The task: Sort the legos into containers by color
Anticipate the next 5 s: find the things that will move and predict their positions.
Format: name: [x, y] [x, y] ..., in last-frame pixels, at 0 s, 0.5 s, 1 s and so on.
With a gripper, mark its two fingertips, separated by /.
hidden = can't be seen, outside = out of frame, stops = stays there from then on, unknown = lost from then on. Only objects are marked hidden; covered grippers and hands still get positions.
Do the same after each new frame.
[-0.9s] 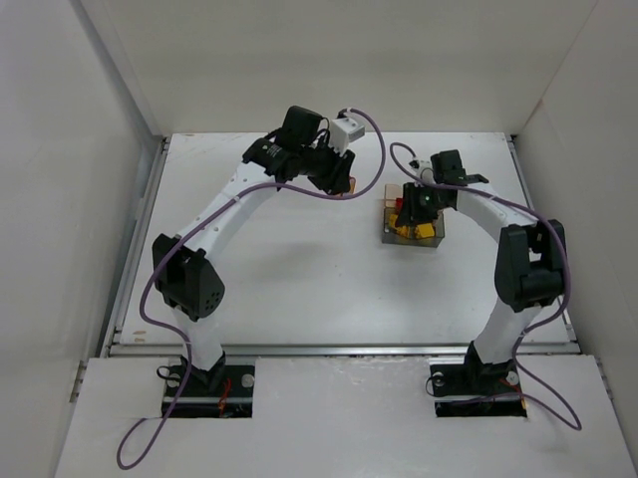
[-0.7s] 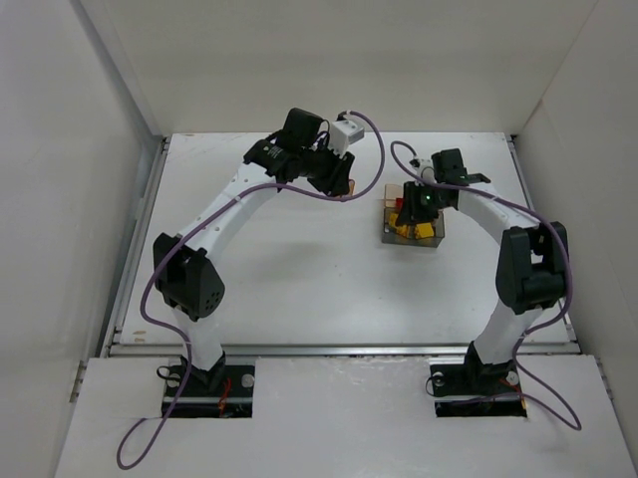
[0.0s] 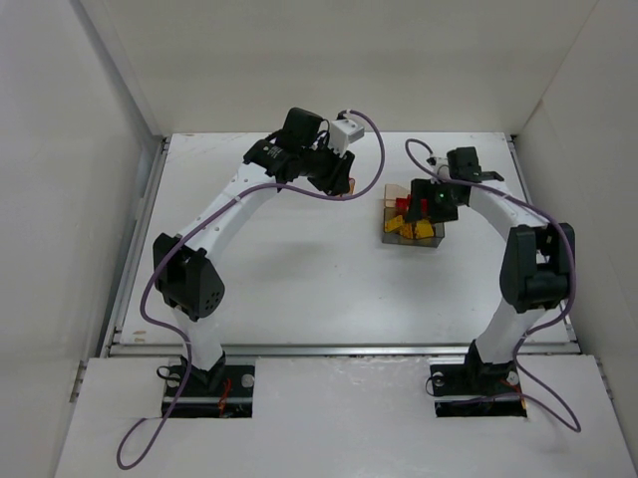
red rounded lego: [347, 186] [350, 185] [359, 180] [372, 162] [376, 161] [376, 162] [375, 163] [379, 162] [400, 155] [420, 160] [408, 192]
yellow studded lego: hidden hidden [348, 185] [359, 168] [362, 166] [362, 166] [360, 165] [359, 166] [352, 172] [335, 186] [337, 185]
robot's left gripper: [341, 182]/[349, 189] [341, 182]/[349, 188] [356, 177]/[360, 185] [375, 159]/[375, 170] [377, 158]/[378, 169] [378, 161]/[378, 172] [363, 159]/[363, 185] [366, 167]/[366, 185] [363, 168]/[363, 179] [339, 189]/[341, 197] [340, 187]/[342, 196]
robot's right gripper: [406, 221]/[429, 222] [413, 218]/[437, 220] [391, 187]/[411, 163] [375, 189]/[385, 159] [369, 185]/[372, 164] [369, 180]/[371, 168] [369, 178]/[372, 166] [369, 179]/[371, 167] [374, 173]/[379, 162] [413, 171]/[422, 164] [409, 198]/[421, 187]

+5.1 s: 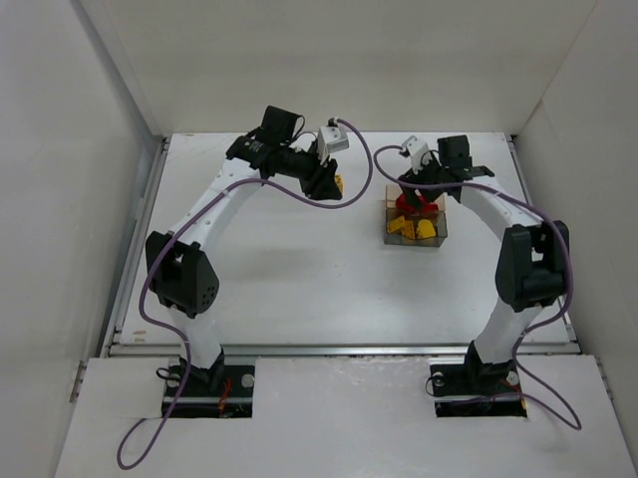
yellow studded lego: [337, 184] [338, 177] [348, 175] [355, 175] [356, 172] [353, 171] [367, 172] [404, 193] [427, 227] stops
robot's left gripper: [339, 187]/[342, 195] [340, 183]/[343, 192] [355, 179]/[354, 189] [363, 182]/[361, 193] [363, 177]/[363, 188] [361, 176]/[361, 187] [360, 160]/[362, 197] [331, 162]/[345, 194] [317, 156]/[335, 187] [311, 154]/[333, 183] [217, 114]/[256, 118]
robot's right gripper: [405, 202]/[422, 186] [403, 179]/[429, 158] [363, 181]/[370, 153] [353, 182]/[355, 163] [356, 180]/[360, 164] [353, 177]/[356, 165] [353, 175]/[356, 164] [406, 194]/[416, 190] [417, 221]/[437, 217] [426, 204]/[459, 202] [539, 162]/[572, 187]

